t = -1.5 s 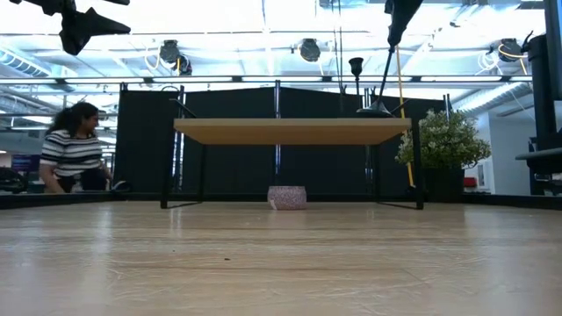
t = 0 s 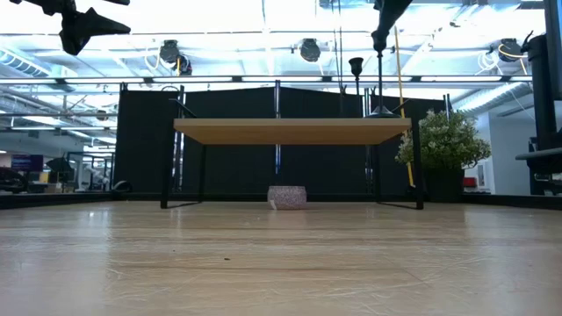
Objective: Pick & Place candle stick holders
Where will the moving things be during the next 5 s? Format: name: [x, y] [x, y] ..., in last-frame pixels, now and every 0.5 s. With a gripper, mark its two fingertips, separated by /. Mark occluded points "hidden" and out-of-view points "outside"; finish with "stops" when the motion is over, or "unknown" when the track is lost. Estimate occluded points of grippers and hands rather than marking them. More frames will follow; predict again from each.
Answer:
robot's right gripper: [381, 41]/[380, 42] [378, 40]/[378, 41] [376, 41]/[376, 42] [374, 42]/[374, 42] [378, 43]/[378, 43] [379, 43]/[379, 43] [379, 43]/[377, 43] [384, 8]/[382, 11] outside outside outside

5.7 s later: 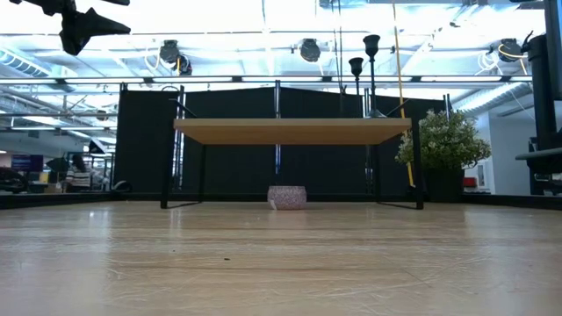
medium black candlestick holder: hidden hidden hidden hidden [425, 70] [346, 50] [303, 34] [294, 36] [285, 38] [276, 33] [276, 31]
robot's left gripper: [133, 31]/[131, 4] [133, 31]/[131, 4] [133, 31]/[131, 4] [133, 31]/[131, 3] [143, 11]/outside outside outside outside [328, 6]/outside [332, 20]/outside [332, 7]/outside

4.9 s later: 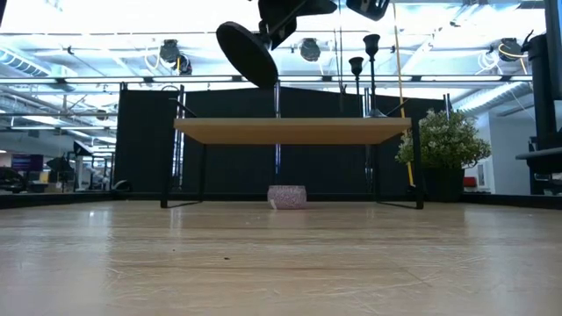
medium black candlestick holder: [276, 31] [274, 29] [280, 38] [289, 51] [306, 58] [326, 63] [334, 80] [333, 80] [333, 80] stops
robot's left gripper: [331, 9]/outside outside [318, 16]/[318, 13] [307, 52]/[307, 51] [329, 6]/[329, 5] [336, 35]/[336, 34] [339, 66]/[340, 66] [340, 65]/[341, 64] [339, 67]/[340, 67] [342, 77]/[343, 76] [340, 87]/[343, 85]
robot's right gripper: outside outside outside outside outside [465, 0]/[465, 1] outside [462, 6]/[461, 6] stops

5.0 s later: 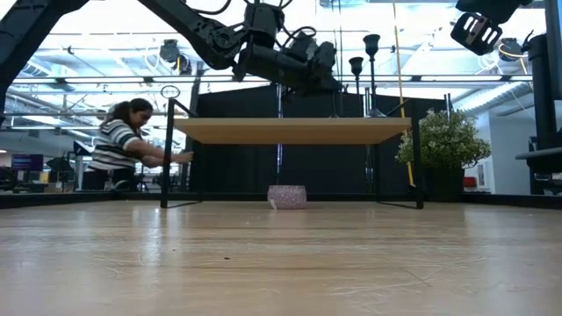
robot's left gripper: [340, 87]/[343, 85] [343, 87]/[347, 84] [340, 87]/[343, 84] [333, 86]/[343, 78] [286, 88]/[297, 82] [224, 73]/[234, 59] [221, 55]/[233, 33] [251, 99]/[266, 79] [280, 148]/[302, 136] [272, 158]/[296, 148] [288, 168]/[311, 156]

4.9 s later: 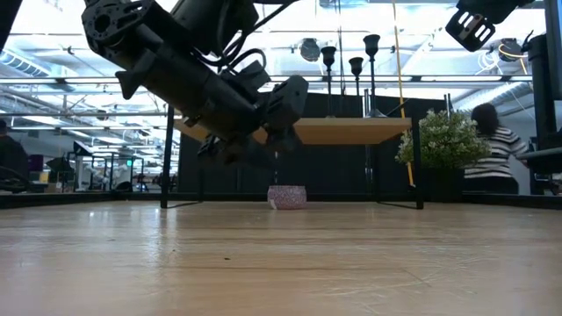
robot's left gripper: [287, 166]/[310, 156] [293, 174]/[316, 160] [278, 169]/[318, 150] [308, 128]/[350, 108] [291, 149]/[340, 141] [275, 167]/[321, 157] [277, 174]/[322, 167] [277, 182]/[321, 178] [280, 187]/[322, 188] [279, 189]/[322, 188] [276, 171]/[318, 168]
robot's right gripper: [460, 6]/[460, 6] [461, 7]/[461, 7] [460, 7]/[460, 7] [455, 10]/[455, 10] [458, 13]/[458, 13] [463, 21]/[463, 21] stops

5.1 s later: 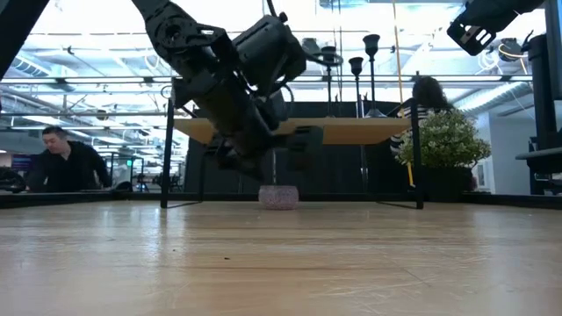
pink patterned candle jar: [278, 197] [278, 197] [278, 197] [278, 197] [281, 197] [286, 191] [297, 174] [308, 133] [337, 203] stops
robot's left gripper: [268, 178]/[310, 177] [264, 191]/[307, 189] [266, 190]/[307, 189] [269, 194]/[309, 193] [274, 197]/[305, 196] [276, 194]/[307, 193] [289, 173]/[320, 166] [303, 135]/[334, 117] [286, 55]/[313, 42] [295, 69]/[313, 42] [320, 120]/[344, 88]
robot's right gripper: [462, 22]/[462, 22] [462, 22]/[462, 22] [458, 24]/[458, 24] [455, 26]/[455, 26] [455, 26]/[455, 26] [455, 27]/[455, 27] [455, 26]/[455, 26] [454, 25]/[454, 25] [449, 13]/[449, 13] stops

